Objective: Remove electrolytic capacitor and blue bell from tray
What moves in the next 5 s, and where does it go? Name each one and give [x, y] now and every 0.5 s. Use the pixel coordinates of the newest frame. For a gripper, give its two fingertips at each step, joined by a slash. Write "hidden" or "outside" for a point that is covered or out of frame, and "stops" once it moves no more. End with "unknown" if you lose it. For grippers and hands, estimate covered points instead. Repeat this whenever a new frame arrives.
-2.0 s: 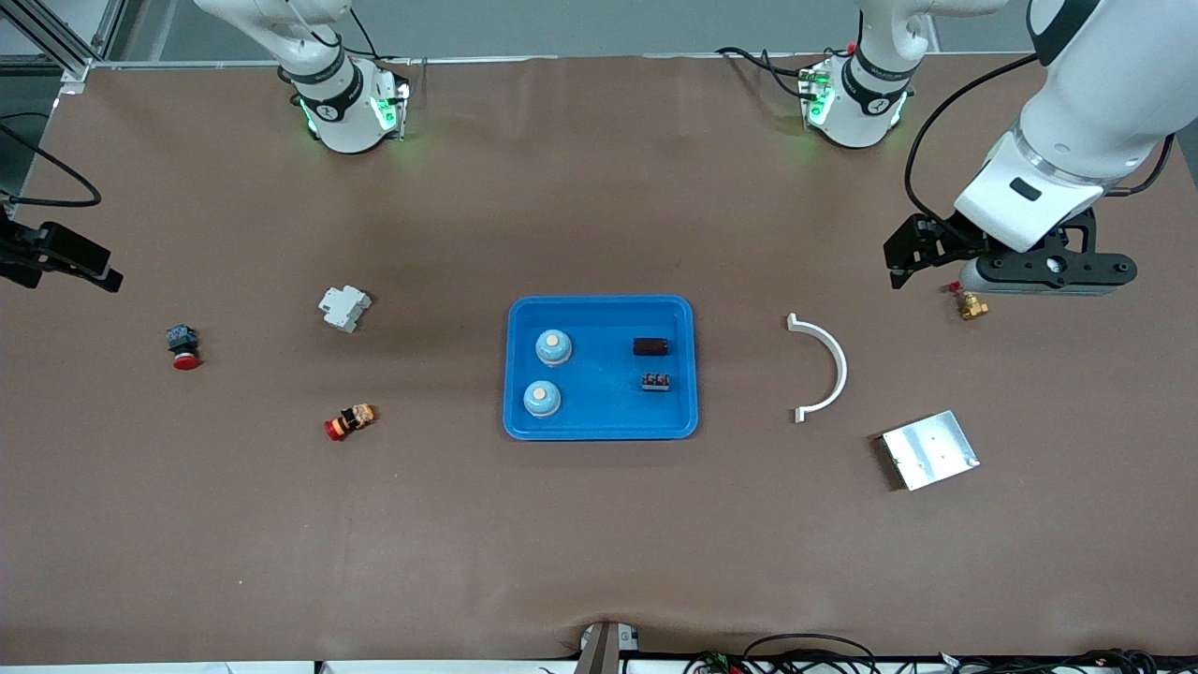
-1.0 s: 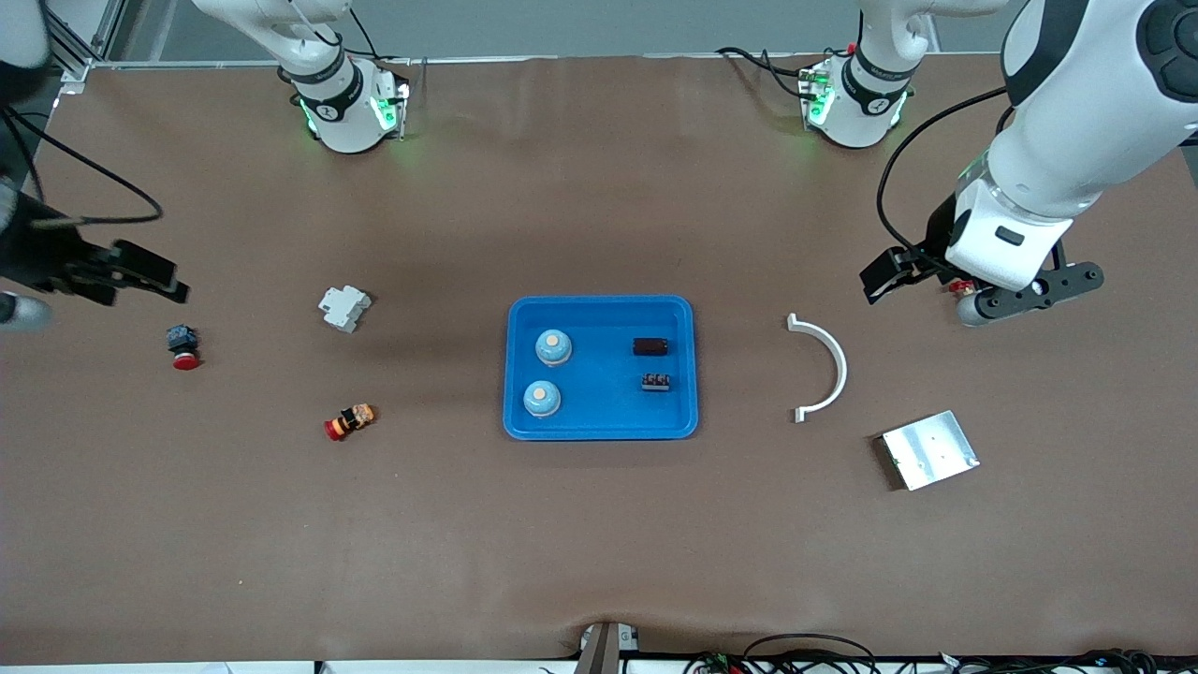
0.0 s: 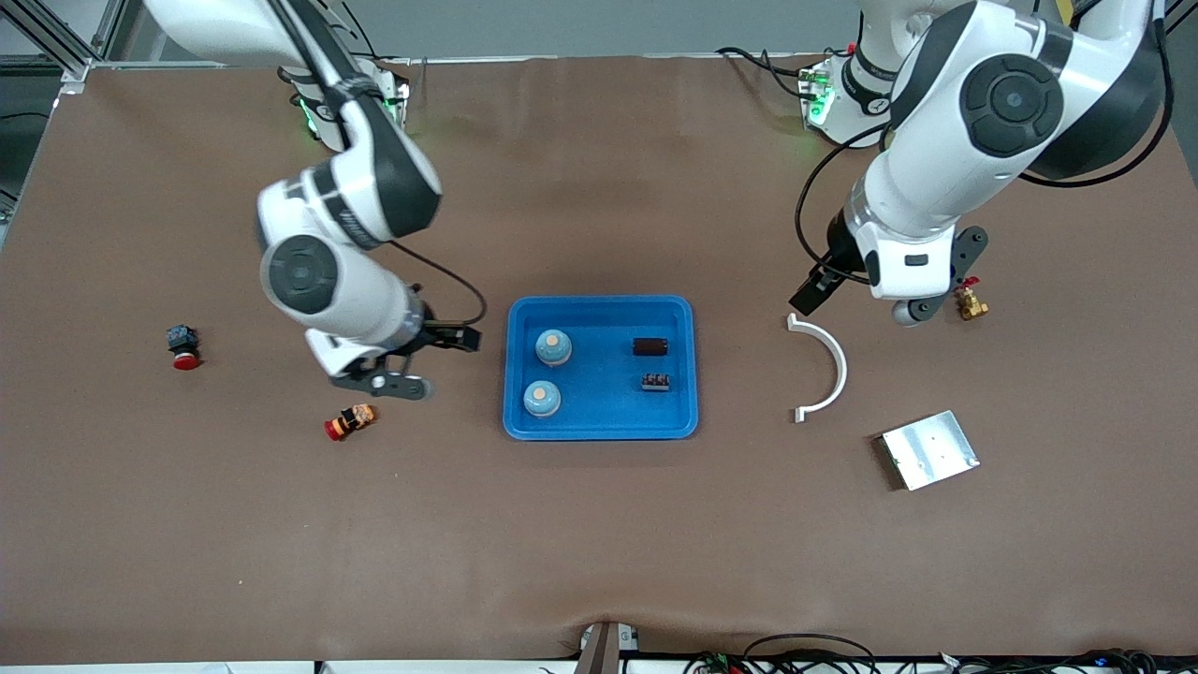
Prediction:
light blue bell: [554, 346] [554, 346] [554, 346] [554, 346] [554, 347] [554, 350] [544, 357] [449, 352] [324, 356] [240, 349] [234, 340]
robot's left gripper: [797, 303]/[836, 254] [730, 320]/[755, 266] [713, 341]/[733, 287] [690, 354]/[703, 301] [682, 362]/[695, 310] [672, 366]/[684, 315] [670, 370]/[679, 319] [664, 377]/[671, 327] [659, 394]/[664, 343] [648, 387]/[652, 339] [663, 399]/[666, 351]
robot's right gripper: [417, 335]/[473, 343] [494, 339]/[543, 352] [528, 341]/[571, 364] [538, 332]/[581, 354] [537, 333]/[578, 354] [545, 339]/[573, 353] [538, 346]/[566, 360] [439, 347]/[472, 355] [302, 354]/[337, 354] [226, 349]/[260, 343] [210, 338]/[242, 331]

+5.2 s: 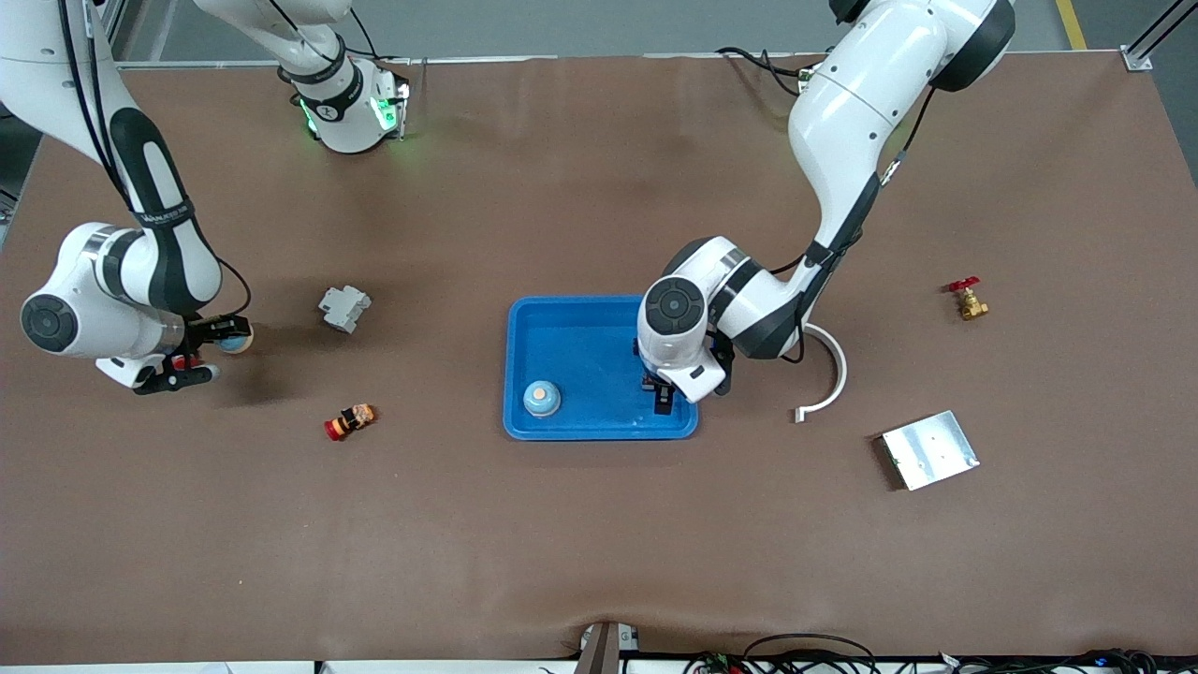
robot's left gripper: [663, 401]/[666, 353] [658, 406]/[661, 359] [654, 406]/[658, 359] [653, 395]/[655, 374] [649, 401]/[653, 385] [621, 362]/[634, 348] [620, 353]/[636, 343] [633, 357]/[652, 351] [672, 361]/[692, 357] [720, 359]/[741, 357] [771, 361]/[791, 361]
robot's right gripper: [217, 337]/[247, 331] [208, 346]/[249, 337] [195, 361]/[245, 352] [165, 339]/[221, 339] [92, 263]/[157, 263] [73, 265]/[145, 267] [60, 270]/[134, 273] [65, 275]/[141, 277] [70, 275]/[146, 277] [79, 277]/[155, 277] [153, 299]/[223, 305]

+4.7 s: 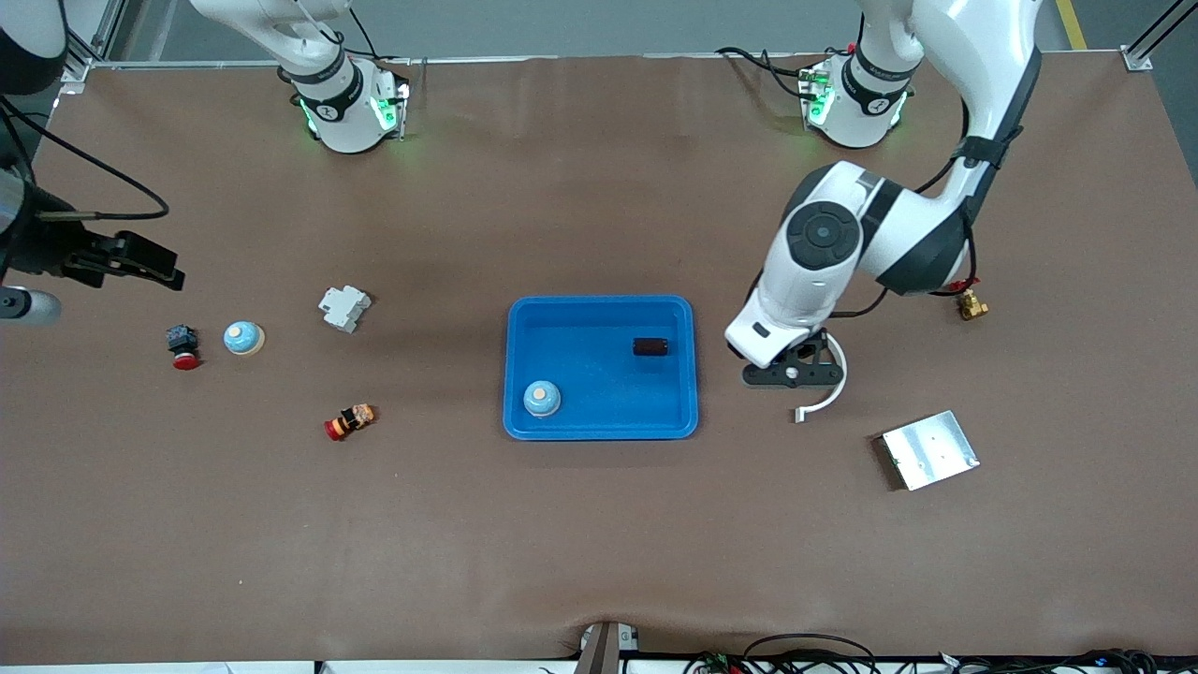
robot's left gripper: [754, 362]/[775, 361] [765, 355]/[786, 355] [755, 352]/[774, 353] [781, 365]/[800, 366] [779, 364]/[798, 366] [780, 366]/[798, 369] [789, 368]/[807, 371] [788, 367]/[806, 370] [789, 368]/[806, 371] [777, 367]/[818, 370] [766, 377]/[816, 374]
robot's right gripper: [103, 280]/[177, 282] [231, 331]/[294, 343] [399, 366]/[449, 392] [488, 372]/[532, 400] [516, 369]/[557, 397] [527, 372]/[566, 400] [527, 375]/[566, 404] [529, 378]/[567, 407] [530, 377]/[568, 406] [533, 380]/[567, 406] [540, 387]/[564, 407]

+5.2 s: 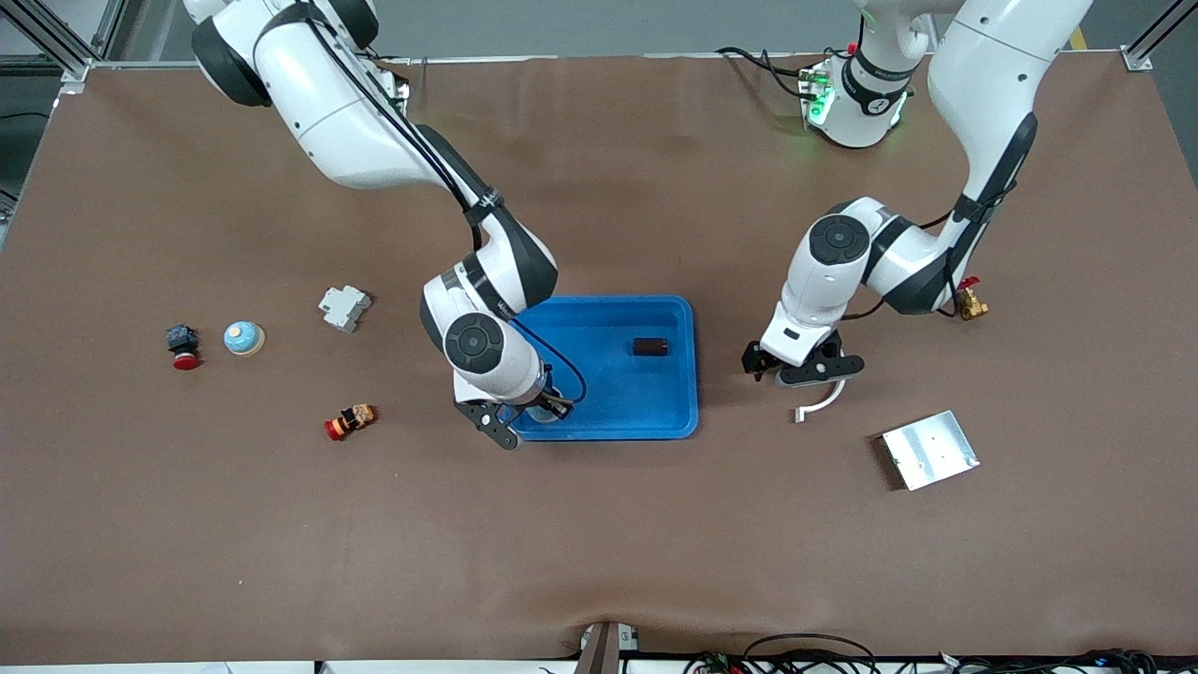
light blue bell: [543, 406] [478, 399] [348, 404] [332, 405] [316, 406] [303, 406] stops
robot's left gripper: [758, 377]/[807, 369] [732, 367]/[770, 338] [691, 353]/[713, 311] [675, 355]/[688, 309] [663, 363]/[668, 314] [650, 354]/[654, 308] [653, 363]/[657, 318] [650, 374]/[655, 329] stops
robot's right gripper: [539, 387]/[565, 407] [470, 383]/[502, 398] [328, 393]/[362, 397] [274, 399]/[307, 396] [284, 397]/[315, 393] [266, 402]/[314, 397] [210, 391]/[266, 385] [130, 330]/[196, 325] [85, 304]/[159, 298] [88, 282]/[166, 277] [84, 281]/[161, 278]

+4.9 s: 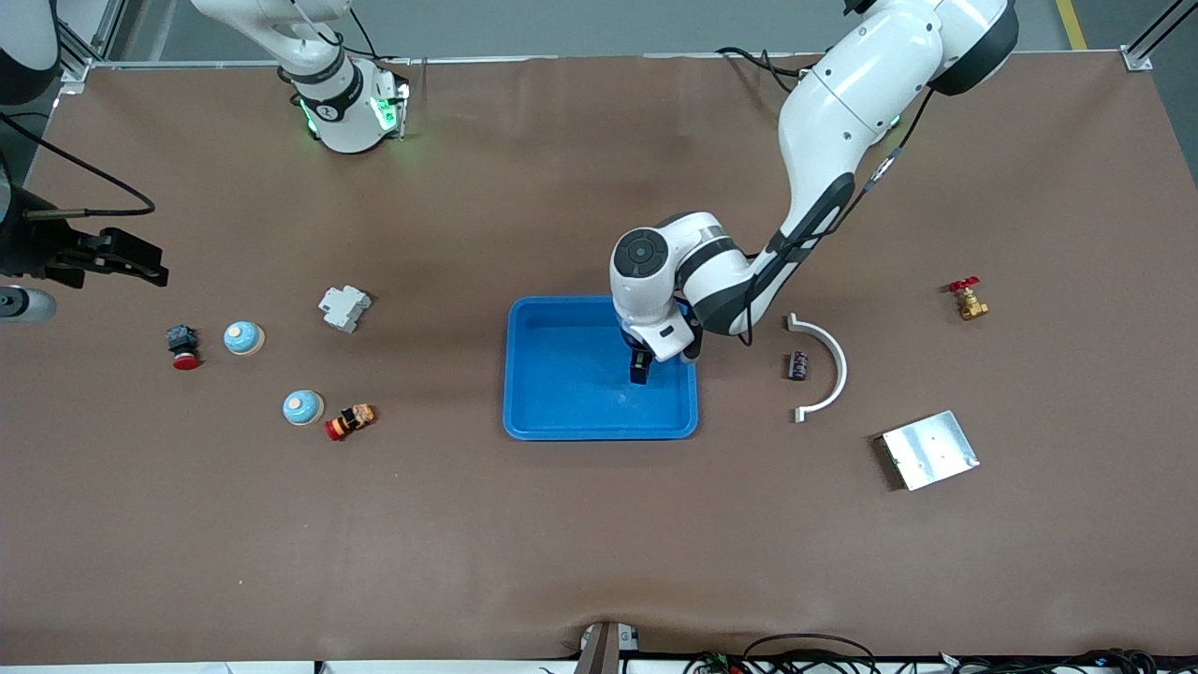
dark brown cylindrical capacitor: [644, 352] [642, 357] [648, 364] [684, 355] [720, 346] [765, 338] [845, 336] [886, 341] [888, 343] [872, 344] [872, 351]
robot's left gripper: [642, 375]/[649, 331] [643, 366]/[647, 344] [645, 376]/[649, 360] [648, 382]/[656, 366] [686, 371]/[699, 357] [770, 345]/[789, 338] [852, 349]/[872, 346] [894, 358]/[914, 358] [888, 355]/[906, 356] [863, 351]/[881, 353] [869, 354]/[887, 356]
robot's right gripper: [86, 281]/[163, 278] [80, 280]/[157, 279] [79, 280]/[156, 278] [73, 280]/[150, 279] [69, 279]/[146, 279] [57, 278]/[134, 280] stops

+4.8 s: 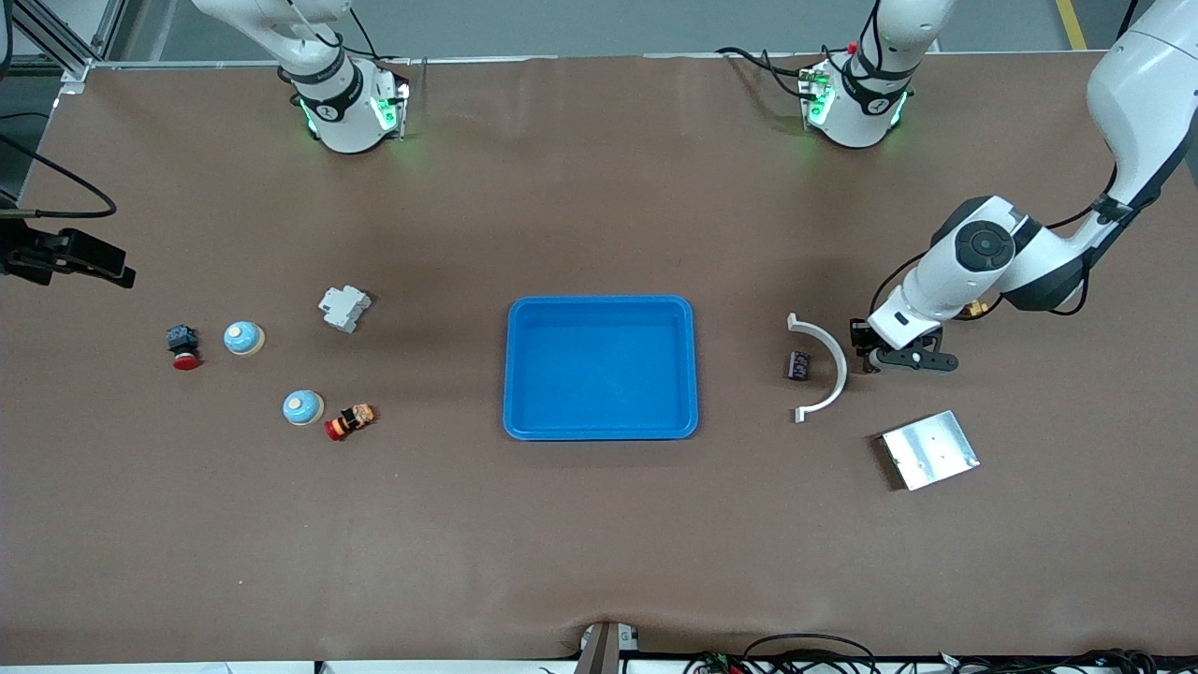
robot's left gripper: [861, 351]/[879, 353] [875, 358]/[893, 360] [866, 359]/[890, 362] [876, 371]/[925, 374] [889, 382]/[937, 381] [900, 386]/[952, 380] [923, 378]/[981, 369] [959, 367]/[1025, 367] [913, 358]/[982, 360] [930, 341]/[1005, 340] [979, 295]/[1062, 298]

